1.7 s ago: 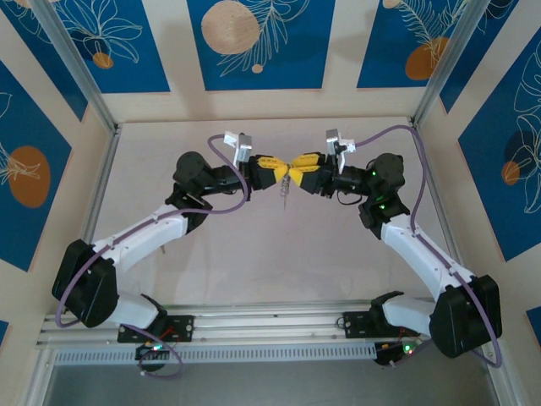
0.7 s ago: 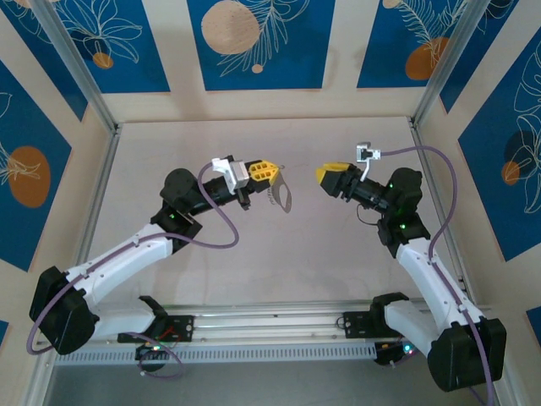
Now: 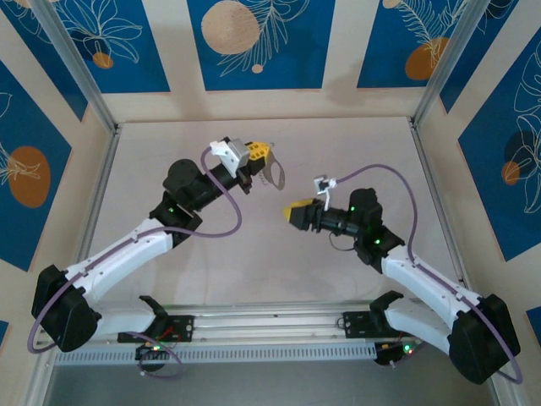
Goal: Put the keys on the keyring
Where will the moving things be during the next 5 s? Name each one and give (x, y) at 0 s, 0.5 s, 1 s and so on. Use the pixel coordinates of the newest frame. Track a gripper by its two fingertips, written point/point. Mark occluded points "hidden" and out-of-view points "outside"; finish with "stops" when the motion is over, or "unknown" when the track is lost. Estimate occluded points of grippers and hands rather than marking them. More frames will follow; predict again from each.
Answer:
metal keyring with flat handle: (272, 168) (247, 159) (223, 149) (198, 140) (197, 139) (196, 139) (196, 139) stops
robot's left gripper: (267, 146)/(267, 146) (219, 122)/(219, 122) (188, 116)/(188, 116) (181, 116)/(181, 116) stops
robot's right gripper: (284, 209)/(290, 205) (228, 229)/(237, 224) (182, 230)/(191, 226) (169, 234)/(177, 230) (168, 235)/(176, 232) (168, 237)/(176, 233) (169, 237)/(177, 232) (169, 237)/(173, 234) (175, 235)/(176, 235) (173, 234)/(181, 229) (160, 243)/(169, 236)

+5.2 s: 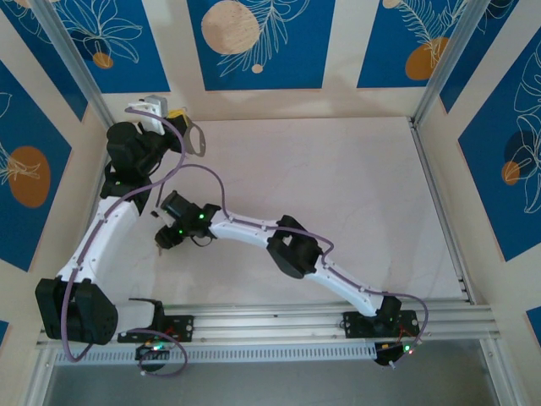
metal keyring with flat handle: (194, 134) (196, 133) (196, 134) (196, 131) (200, 124) (198, 120) (198, 120) (202, 122) (206, 124) (202, 118) (203, 118)
key with green tag: (166, 245) (172, 240) (184, 230) (188, 227) (188, 227) hidden (193, 223) stops
robot's left gripper: (182, 112)/(182, 112) (182, 111)/(182, 111) (184, 112)/(184, 112) (187, 114)/(187, 114) (188, 102)/(188, 102) (187, 96)/(187, 96) (187, 96)/(187, 96) (190, 98)/(191, 98) (196, 100)/(197, 100) (196, 97)/(196, 97) (195, 95)/(195, 95)
robot's right gripper: (160, 241)/(169, 232) (171, 231)/(173, 229) (204, 223)/(205, 222) (244, 222)/(250, 219) (191, 219)/(202, 210) (183, 223)/(193, 213) (188, 227)/(197, 217) (231, 228)/(239, 220) (214, 215)/(223, 207) (188, 216)/(196, 207) (185, 225)/(192, 215)

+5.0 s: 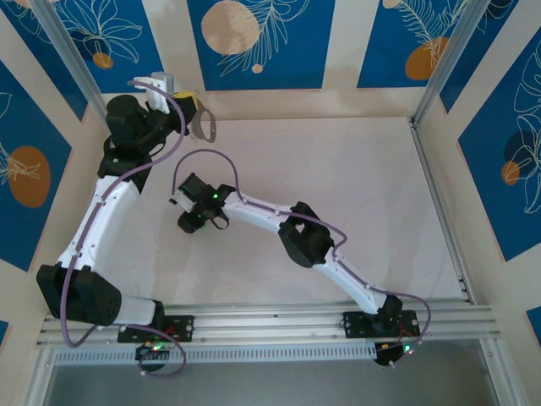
metal keyring with flat handle: (203, 118) (205, 119) (208, 121) (216, 127) (238, 155) (248, 181) (245, 180) (246, 181) (249, 184) stops
key with green tag: (193, 223) (202, 226) (211, 229) (260, 229) (291, 229) (291, 229) (289, 229) (286, 228) (285, 227) (281, 223) (280, 217)
robot's left gripper: (195, 95)/(195, 95) (195, 97)/(195, 97) (195, 97)/(195, 97) (203, 99)/(203, 99) (231, 134)/(231, 134) (241, 166)/(242, 166) stops
robot's right gripper: (184, 224)/(192, 215) (190, 223)/(194, 217) (210, 226)/(213, 222) (264, 223)/(267, 220) (295, 207)/(307, 204) (296, 224)/(305, 224) (288, 230)/(296, 231) (283, 220)/(290, 221) (287, 229)/(293, 229) (283, 224)/(288, 224) (288, 215)/(288, 215)

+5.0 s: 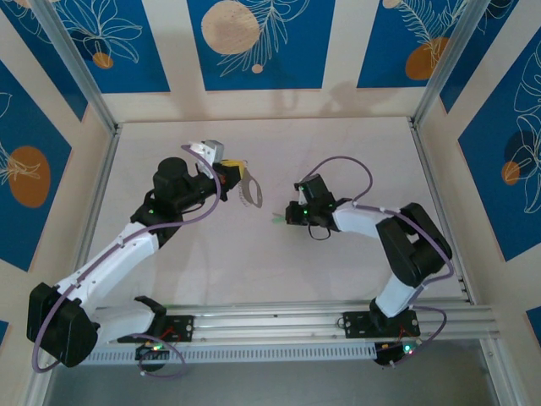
metal keyring with flat handle: (250, 184) (249, 184) (251, 186) (264, 196) (271, 200) (275, 202) stops
key with green tag: (280, 217) (300, 212) (300, 204) (301, 194) (298, 192) (293, 193) (287, 192) (282, 189) (281, 188) (283, 189) (284, 191)
robot's left gripper: (243, 165)/(243, 165) (243, 165)/(243, 165) (248, 169)/(248, 169) (262, 177)/(262, 177) (276, 186)/(276, 186) stops
robot's right gripper: (288, 214)/(288, 214) (301, 206)/(301, 206) (306, 195)/(307, 195) (306, 187)/(306, 187) (293, 180)/(293, 179) (288, 185)/(288, 185) (291, 184)/(291, 184) (284, 183)/(285, 182) (283, 180)/(283, 179) (286, 183)/(287, 182) (288, 184)/(288, 184)

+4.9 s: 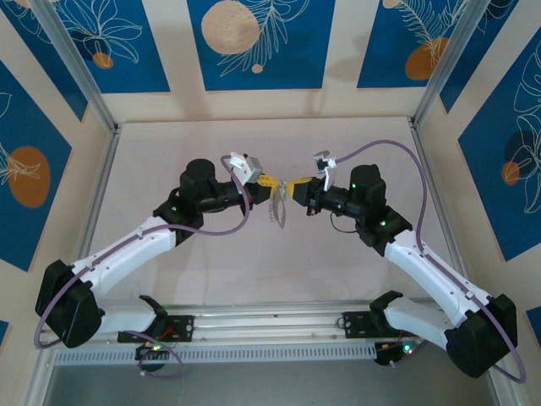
metal keyring with flat handle: (277, 204) (278, 202) (285, 192) (285, 188) (283, 190) (283, 191) (289, 186) (282, 183) stops
key with green tag: (284, 191) (284, 192) (289, 182) (291, 177) (290, 170) (290, 166) (292, 177) (290, 171) (289, 173) stops
robot's left gripper: (277, 184)/(278, 184) (278, 182)/(278, 182) (282, 171)/(282, 171) (286, 166)/(286, 166) (287, 168)/(287, 168) (287, 166)/(287, 166) (284, 164)/(284, 164) (282, 160)/(282, 160) (281, 159)/(281, 159) (272, 154)/(275, 159) (263, 144)/(268, 156)
robot's right gripper: (288, 184)/(289, 184) (287, 187)/(288, 187) (308, 179)/(315, 176) (300, 174)/(306, 168) (295, 172)/(298, 167) (289, 174)/(290, 173) (304, 170)/(307, 166) (289, 161)/(293, 156) (286, 157)/(286, 156) (290, 158)/(290, 157) (289, 154)/(290, 153)

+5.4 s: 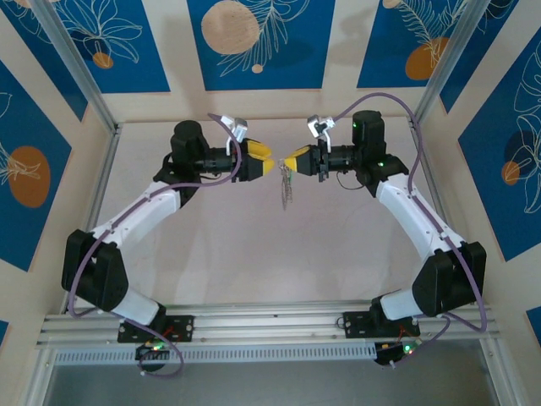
metal keyring with flat handle: (286, 184) (282, 184) (280, 184) (283, 184) (277, 185) (277, 185) (281, 184) (279, 184) (276, 184) (275, 181) (273, 177)
robot's left gripper: (270, 152)/(273, 162) (274, 155)/(275, 163) (276, 156)/(276, 161) (277, 159)/(277, 162) stops
robot's right gripper: (285, 161)/(285, 161) (283, 164)/(283, 163) (281, 163)/(281, 163) (280, 163)/(280, 163) (280, 162)/(280, 162) (296, 165)/(299, 159) (291, 176)/(297, 169) (286, 173)/(293, 166) (280, 170)/(284, 165) (280, 171)/(280, 171) (276, 177)/(281, 171)

